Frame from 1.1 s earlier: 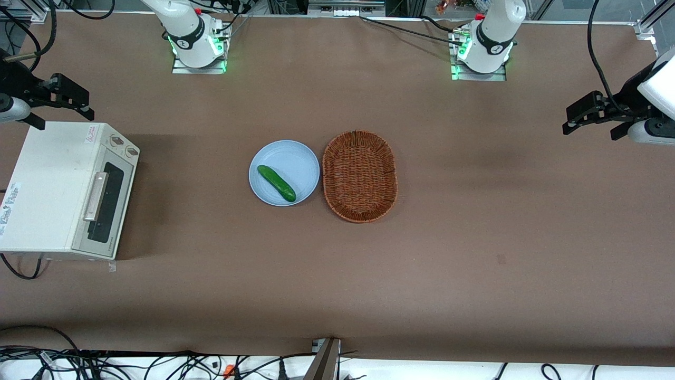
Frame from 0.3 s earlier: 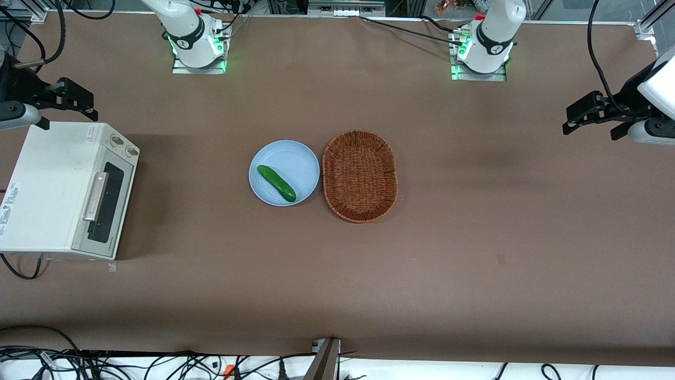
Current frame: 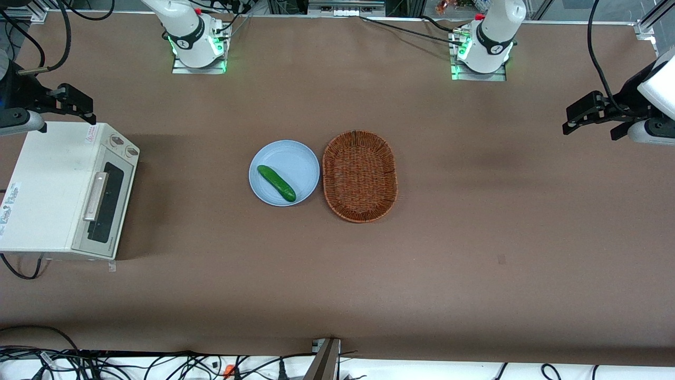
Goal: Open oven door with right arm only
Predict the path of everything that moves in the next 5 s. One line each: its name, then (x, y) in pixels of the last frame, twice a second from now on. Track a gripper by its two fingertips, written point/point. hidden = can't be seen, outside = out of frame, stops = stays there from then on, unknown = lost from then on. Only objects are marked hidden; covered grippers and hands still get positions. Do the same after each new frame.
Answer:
white oven door: (103, 204) (103, 204) (103, 204) (103, 204) (103, 204) (103, 204) (103, 204) (104, 204) (110, 203) (144, 209) (146, 211)
gripper: (48, 129)/(92, 122) (52, 135)/(96, 128) (50, 131)/(94, 123) (49, 124)/(93, 116) (63, 147)/(100, 141) (96, 198)/(100, 197) (92, 204)/(92, 204) (96, 204)/(96, 204) (110, 206)/(110, 206) (167, 216)/(167, 216) (180, 222)/(197, 227)

